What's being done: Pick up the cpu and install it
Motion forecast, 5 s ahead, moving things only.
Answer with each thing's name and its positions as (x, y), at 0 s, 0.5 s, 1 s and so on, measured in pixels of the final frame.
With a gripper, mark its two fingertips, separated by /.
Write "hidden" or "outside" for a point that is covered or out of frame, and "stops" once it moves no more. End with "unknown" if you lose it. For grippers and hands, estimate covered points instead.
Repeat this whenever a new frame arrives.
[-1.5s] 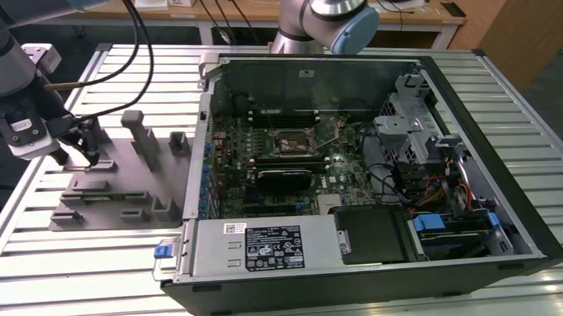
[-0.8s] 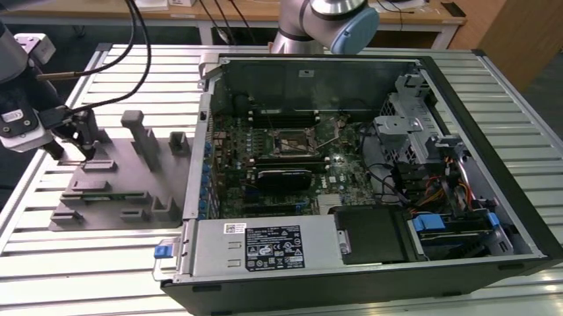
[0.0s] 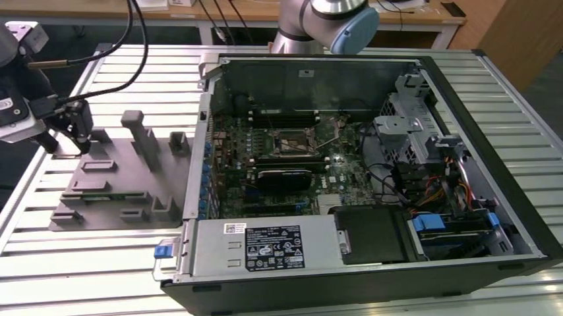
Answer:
silver square CPU: (68, 147) (65, 143) (62, 140) (59, 137) (57, 134) (53, 130) (49, 126) (45, 122) (40, 117) (36, 112) (32, 107)
gripper: (89, 152)/(62, 152) (86, 149)/(59, 149) (84, 146)/(56, 146) (82, 143)/(54, 143) (80, 140)/(51, 140) (77, 136)/(48, 136) (74, 132)/(44, 132) (71, 128)/(41, 128) (68, 124)/(37, 124) (64, 119)/(33, 119) (60, 114)/(28, 114)

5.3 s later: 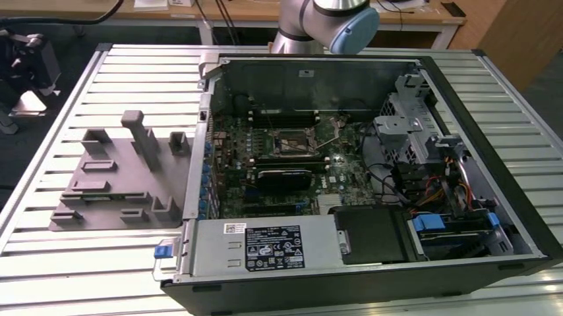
silver square CPU: (29, 104) (24, 97) (19, 92) (16, 89) (15, 87) (19, 87) (24, 87) (29, 87) (37, 87) (45, 87) (53, 87)
gripper: (57, 110)/(25, 110) (53, 104)/(20, 104) (49, 98)/(15, 99) (46, 95)/(12, 95) (46, 95)/(12, 95) (47, 95)/(13, 95) (53, 95)/(19, 95) (60, 95)/(26, 95) (67, 94)/(33, 95) (74, 94)/(40, 94) (81, 94)/(48, 94)

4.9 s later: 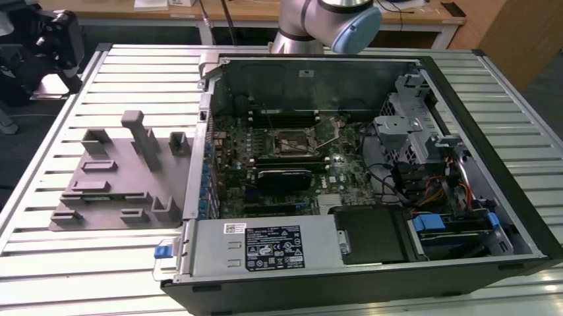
silver square CPU: (51, 87) (59, 87) (67, 86) (75, 86) (84, 86) (94, 86) (103, 86) (113, 86) (122, 86) (130, 85) (139, 85)
gripper: (80, 94)/(46, 94) (87, 94)/(53, 94) (95, 94)/(61, 94) (102, 94)/(69, 94) (110, 94)/(77, 94) (119, 94)/(86, 94) (128, 94)/(95, 94) (137, 94)/(104, 94) (146, 94)/(113, 94) (154, 94)/(121, 94) (162, 94)/(129, 94)

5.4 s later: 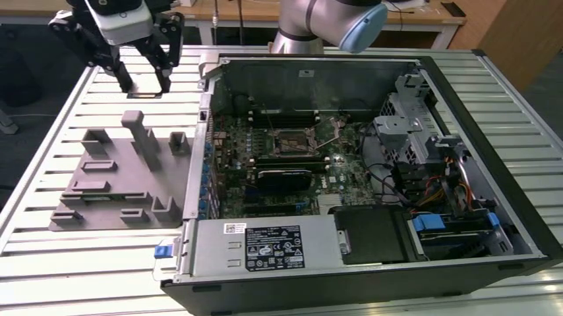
silver square CPU: (145, 85) (155, 85) (164, 85) (172, 85) (181, 85) (190, 85) (199, 85) (208, 85) (217, 85) (226, 85) (235, 85)
gripper: (168, 94)/(136, 94) (177, 94)/(144, 94) (186, 94)/(153, 94) (194, 94)/(162, 94) (203, 94)/(171, 94) (211, 94)/(179, 94) (220, 94)/(188, 93) (228, 94)/(197, 93) (237, 94)/(206, 93) (246, 93)/(214, 93) (254, 93)/(223, 93)

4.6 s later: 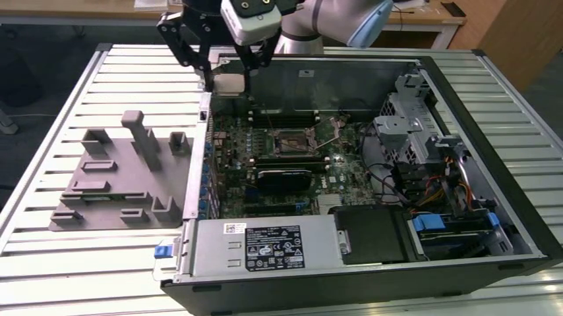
silver square CPU: (228, 85) (237, 85) (246, 85) (256, 85) (268, 85) (282, 85) (295, 85) (307, 85) (318, 85) (322, 89) (321, 93)
gripper: (247, 93)/(216, 93) (255, 93)/(224, 93) (264, 93)/(233, 93) (274, 93)/(243, 93) (286, 93)/(256, 93) (298, 93)/(268, 93) (309, 93)/(279, 93) (321, 93)/(291, 93) (332, 93)/(303, 93) (335, 97)/(306, 97) (333, 102)/(305, 101)

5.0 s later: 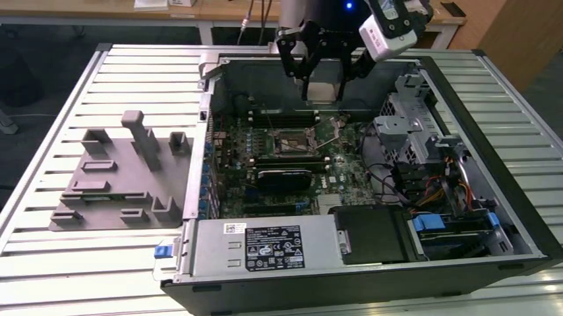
silver square CPU: (321, 93) (319, 98) (318, 103) (317, 107) (316, 111) (315, 115) (313, 117) (310, 118) (307, 119) stops
gripper: (333, 102)/(305, 101) (331, 106)/(303, 106) (330, 110)/(302, 110) (329, 114)/(302, 114) (328, 118)/(301, 118) (327, 122)/(300, 122) (325, 123)/(299, 123) (320, 125)/(295, 125) (317, 125)/(293, 126) stops

